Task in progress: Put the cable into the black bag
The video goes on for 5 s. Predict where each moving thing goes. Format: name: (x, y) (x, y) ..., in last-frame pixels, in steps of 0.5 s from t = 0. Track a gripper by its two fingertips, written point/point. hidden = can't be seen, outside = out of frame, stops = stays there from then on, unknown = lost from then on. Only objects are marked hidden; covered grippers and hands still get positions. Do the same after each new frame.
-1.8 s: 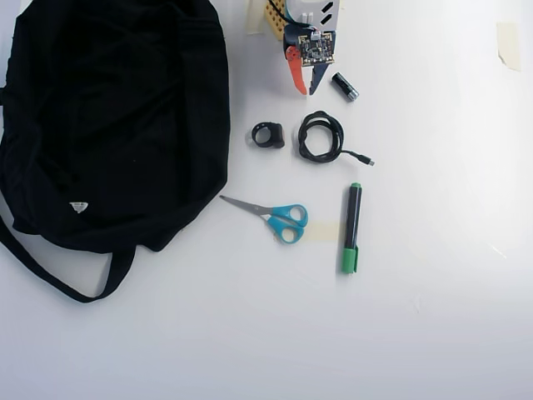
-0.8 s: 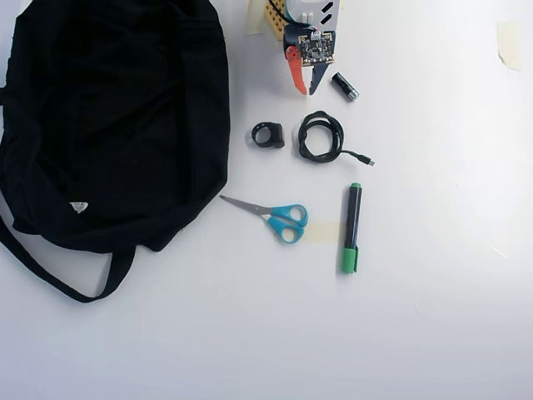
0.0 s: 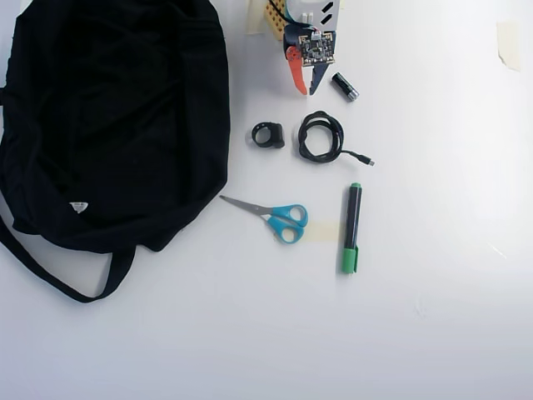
gripper: (312, 102)/(312, 102) (327, 125)/(327, 125) (345, 156)/(345, 156) (359, 191)/(359, 191) (359, 204)/(359, 204) (351, 211)/(351, 211) (332, 193)/(332, 193) (332, 161)/(332, 161) (324, 124)/(324, 124) (325, 119)/(325, 119) (325, 125)/(305, 116)

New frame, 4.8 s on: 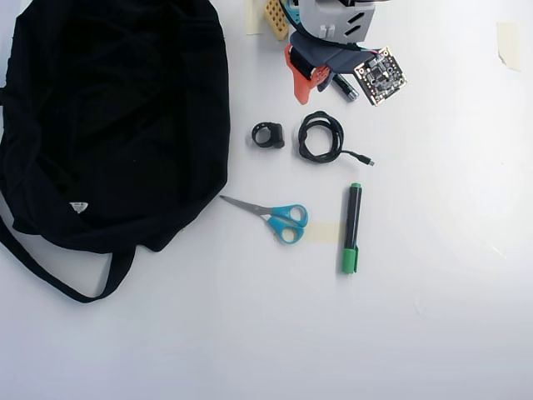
gripper: (325, 120)/(316, 116) (325, 137)/(296, 123) (325, 149)/(294, 133) (325, 165)/(294, 148) (323, 167)/(294, 150) (320, 163)/(291, 147) (317, 166)/(290, 149) (315, 170)/(304, 163) (315, 170)/(309, 167) (315, 169)/(313, 168) (319, 172)/(317, 171)

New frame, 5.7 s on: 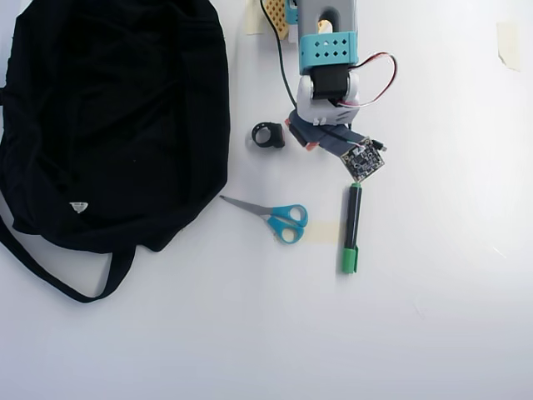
coiled black cable: (335, 123) (329, 107) (318, 98) (294, 101) (244, 96) (161, 83) (98, 58) (99, 65) stops
gripper: (322, 162)/(320, 161) (324, 148)/(323, 147) (299, 139)/(298, 138) (270, 138)/(268, 137) (221, 123)/(220, 121) (127, 85)/(127, 84) (62, 47)/(63, 46) (67, 66)/(92, 55) (112, 130)/(125, 112) (267, 174)/(267, 173) (312, 121)/(312, 121)

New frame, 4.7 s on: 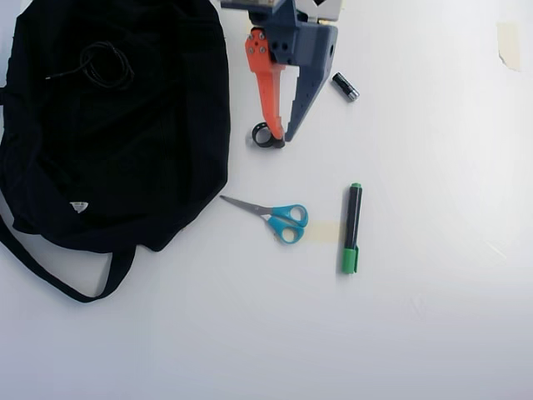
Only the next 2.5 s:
gripper: (281, 151)/(281, 151) (315, 108)/(315, 108) (308, 96)/(308, 96) (306, 100)/(306, 100) stops

